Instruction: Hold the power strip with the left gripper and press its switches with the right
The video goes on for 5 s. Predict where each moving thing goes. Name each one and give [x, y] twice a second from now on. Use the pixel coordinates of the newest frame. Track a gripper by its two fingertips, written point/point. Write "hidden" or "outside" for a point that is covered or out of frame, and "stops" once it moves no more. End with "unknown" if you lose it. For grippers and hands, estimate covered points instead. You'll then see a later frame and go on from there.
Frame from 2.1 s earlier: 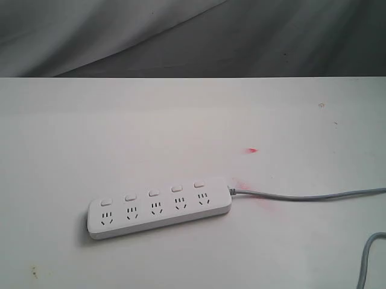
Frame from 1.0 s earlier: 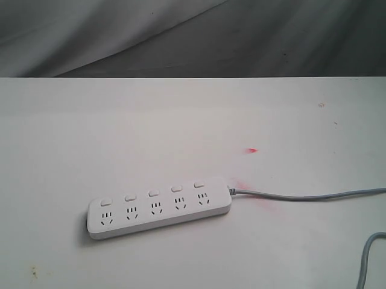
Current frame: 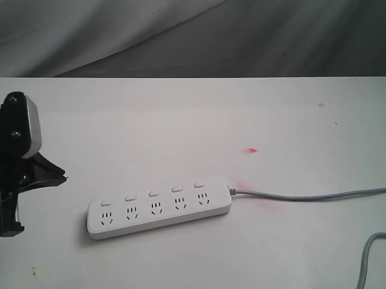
robot's left gripper: [41, 172]/[42, 176] [59, 183]/[63, 225] [68, 187]/[75, 233] [73, 194]/[78, 239] [73, 190]/[79, 235] [81, 192]/[86, 237] [82, 201]/[87, 244] [83, 204]/[87, 240] stops

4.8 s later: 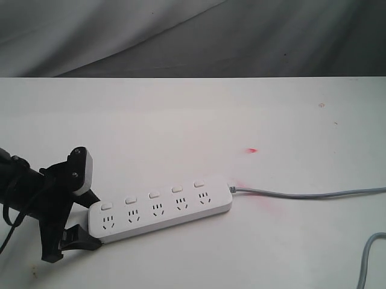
robot's right gripper: outside outside [354, 120]/[354, 120] [219, 134]/[219, 134] [170, 173]/[170, 173] [170, 179]/[170, 179] [143, 159]/[143, 159] [115, 188]/[120, 169] [98, 202]/[102, 181] [100, 205]/[103, 183] [100, 207]/[102, 185]

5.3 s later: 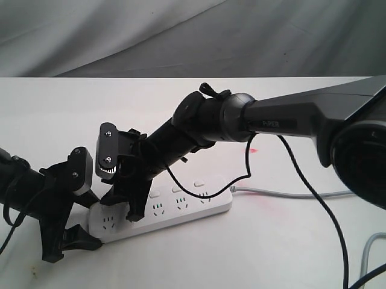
robot's right gripper: [102, 208]/[103, 186] [98, 215]/[99, 193] [99, 208]/[100, 186] [117, 187]/[117, 166] [124, 199]/[123, 177] [126, 200]/[126, 179] [125, 200]/[126, 179] [126, 204]/[127, 183] [125, 205]/[127, 184] [128, 198]/[128, 177] [149, 187]/[149, 166]

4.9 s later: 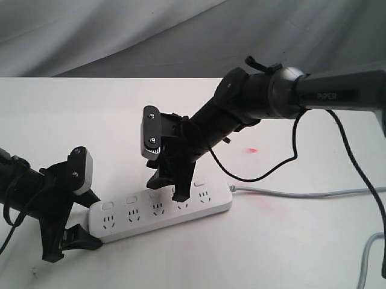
robot's right gripper: [147, 188]/[148, 167] [148, 192]/[149, 172] [147, 196]/[148, 177] [148, 198]/[149, 179] [151, 202]/[153, 183] [151, 199]/[155, 181] [167, 178]/[170, 158] [172, 183]/[174, 164] [173, 189]/[175, 170] [173, 193]/[175, 174] [173, 194]/[176, 177]

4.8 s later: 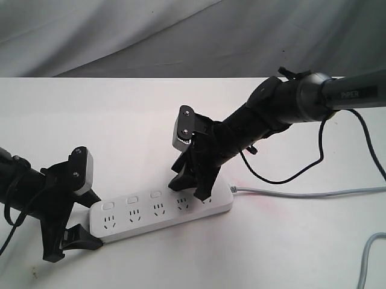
robot's right gripper: [174, 195]/[177, 178] [179, 180]/[181, 161] [195, 178]/[197, 159] [194, 180]/[197, 162] [196, 179]/[198, 161] [195, 182]/[197, 164] [194, 189]/[197, 171] [194, 189]/[197, 172] [195, 193]/[199, 178] [199, 178]/[203, 161] [218, 135]/[219, 135]

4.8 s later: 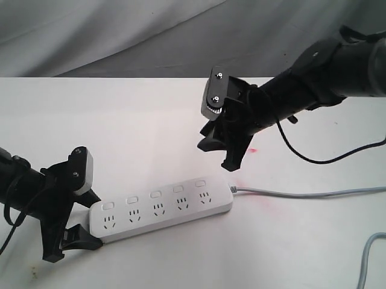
white power strip: [161, 210] [161, 210] [161, 210] [161, 210] [161, 210] [161, 210] [161, 210] [161, 210] [158, 202] [148, 174] [154, 182]
robot's left gripper: [84, 203]/[88, 240] [84, 203]/[88, 240] [84, 203]/[88, 240] [84, 203]/[88, 240] [84, 203]/[88, 240] [84, 203]/[88, 240] [84, 203]/[88, 240] [84, 203]/[88, 240] [83, 202]/[87, 238] [77, 194]/[85, 230] [67, 154]/[87, 201]
robot's right gripper: [200, 148]/[203, 136] [272, 179]/[272, 179] [294, 179]/[294, 179] outside outside outside stops

